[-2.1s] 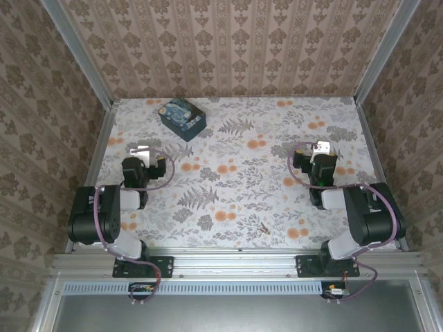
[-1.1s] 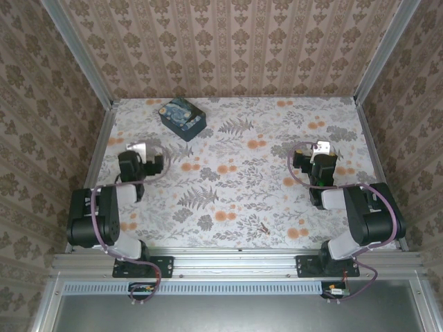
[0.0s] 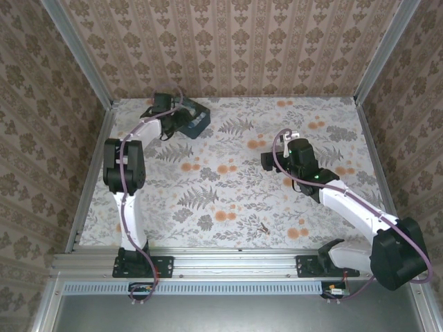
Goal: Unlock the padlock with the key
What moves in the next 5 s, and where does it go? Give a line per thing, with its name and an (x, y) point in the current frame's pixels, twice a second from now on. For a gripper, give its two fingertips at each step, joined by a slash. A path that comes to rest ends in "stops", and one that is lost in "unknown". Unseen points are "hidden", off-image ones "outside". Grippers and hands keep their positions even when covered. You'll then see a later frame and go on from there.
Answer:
blue Starry Night box: (188, 118) (216, 129) (239, 154) (232, 153) (211, 149) stops
robot's left gripper: (176, 129)/(189, 120) (203, 138)/(214, 136) (214, 157)/(228, 158) (188, 150)/(203, 145) (165, 148)/(185, 144) (174, 168)/(195, 167) (175, 168)/(196, 167) (174, 165)/(195, 163) (182, 169)/(202, 168) (224, 200)/(235, 199) (236, 202)/(244, 197)
robot's right gripper: (266, 154)/(291, 151) (265, 156)/(289, 153) (260, 159)/(283, 159) (225, 163)/(244, 163) (196, 167)/(215, 167) (261, 209)/(272, 209) (262, 226)/(272, 226) (265, 229)/(270, 229) (265, 224)/(265, 224) (264, 216)/(264, 216) (260, 206)/(260, 206)

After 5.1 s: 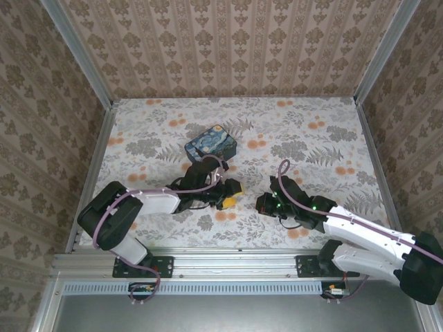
robot's left gripper: (236, 201)/(244, 192) (242, 200)/(246, 185) (242, 192)/(243, 185) (239, 189)/(239, 188) (239, 183)/(239, 183) (238, 185)/(238, 185) (230, 183)/(234, 176) (226, 188)/(230, 185) (234, 190)/(236, 188) (237, 189)/(239, 187) (239, 185)/(239, 185)
robot's right gripper: (257, 203)/(257, 203) (237, 189)/(237, 189) (236, 190)/(236, 190) (238, 190)/(238, 190) (237, 192)/(244, 193) (232, 193)/(236, 194) (235, 194)/(235, 194) (245, 195)/(245, 195) (245, 191)/(245, 191) stops

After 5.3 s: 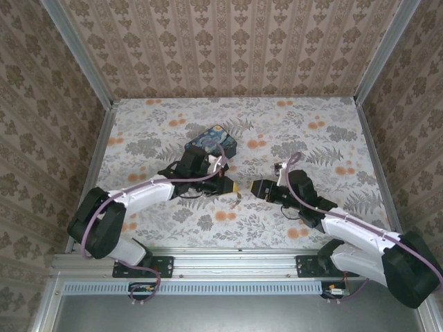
silver keys on a ring: (238, 197) (239, 198) (240, 193) (229, 191) (219, 189) (218, 188) (218, 189) hidden (231, 187) stops
robot's left gripper: (236, 190)/(236, 190) (237, 191)/(237, 191) (237, 186)/(237, 186) (219, 184)/(219, 184) (215, 184)/(215, 184) (215, 183)/(215, 183) (214, 184)/(214, 184) (214, 185)/(215, 183) (211, 174)/(216, 171) (221, 175)/(224, 176) (226, 179)/(228, 180)
robot's right gripper: (250, 185)/(258, 187) (243, 196)/(248, 193) (241, 197)/(244, 195) (243, 191)/(250, 185) (221, 197)/(225, 189) (218, 192)/(221, 187) (219, 190)/(221, 186) (221, 187)/(221, 187) (231, 184)/(231, 184) stops

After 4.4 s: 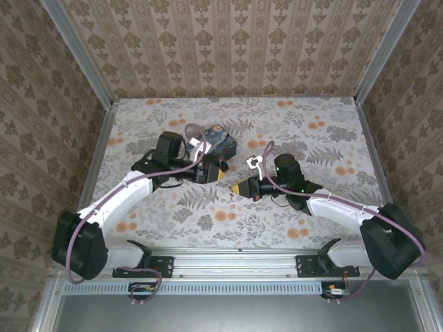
silver keys on a ring: (231, 190) (231, 187) (231, 187) (230, 187) (230, 184) (228, 178) (226, 177) (230, 177) (240, 178) (250, 179) (257, 180)
robot's left gripper: (220, 175)/(223, 176) (225, 178)/(227, 179) (227, 180)/(229, 181) (228, 181)/(228, 181) (228, 177)/(228, 177) (224, 171)/(224, 171) (224, 171)/(224, 171) (223, 169)/(223, 169) (209, 171)/(218, 169) (212, 177)/(227, 173) (217, 167)/(231, 163)
robot's right gripper: (233, 188)/(233, 188) (234, 186)/(234, 186) (233, 186)/(233, 186) (232, 185)/(232, 185) (232, 181)/(234, 180) (229, 179)/(231, 179) (228, 178)/(229, 178) (227, 177)/(227, 177) (236, 179)/(236, 179) (259, 177)/(259, 177) (259, 181)/(259, 181)

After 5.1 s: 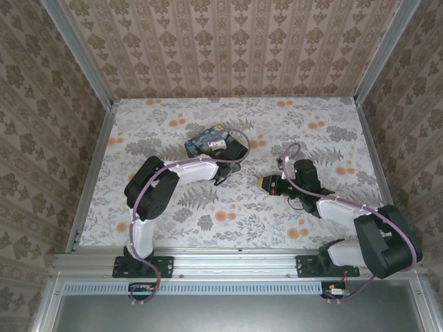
blue Starry Night box: (211, 148) (211, 148) (210, 148) (213, 154) (213, 156) (211, 157) (211, 160) stops
silver keys on a ring: (257, 181) (255, 182) (249, 185) (237, 186) (231, 181) (229, 176) (227, 175) (238, 171) (257, 173) (264, 177) (264, 180)
robot's left gripper: (218, 167)/(231, 162) (219, 169)/(228, 165) (218, 173)/(223, 170) (224, 172)/(228, 168) (223, 173)/(226, 168) (221, 173)/(224, 169) (220, 173)/(222, 169) (214, 174)/(219, 168) (222, 193)/(236, 185) (222, 182)/(234, 174) (221, 177)/(228, 172)
robot's right gripper: (260, 181)/(260, 181) (258, 183)/(258, 183) (252, 186)/(252, 186) (240, 185)/(240, 185) (234, 182)/(234, 182) (231, 177)/(231, 177) (231, 178)/(231, 178) (237, 175)/(237, 175) (263, 177)/(263, 177) (267, 179)/(267, 179) (265, 183)/(265, 183)

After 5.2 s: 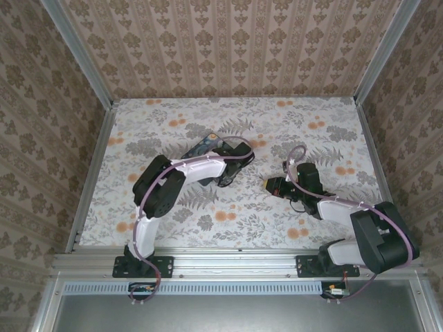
silver keys on a ring: (264, 181) (244, 188) (238, 184) (232, 181) (226, 177) (225, 176) stops
robot's left gripper: (220, 176)/(225, 172) (217, 173)/(222, 169) (218, 174)/(222, 169) (218, 171)/(221, 166) (218, 172)/(221, 166) (218, 172)/(221, 166) (218, 172)/(221, 166) (218, 172)/(221, 166) (217, 171)/(220, 165) stops
robot's right gripper: (265, 183)/(265, 183) (246, 190)/(246, 190) (230, 177)/(230, 177) (228, 178)/(228, 178) (229, 180)/(229, 180) (228, 178)/(228, 178) (228, 178)/(228, 178) (227, 178)/(227, 178) (226, 178)/(226, 178) stops

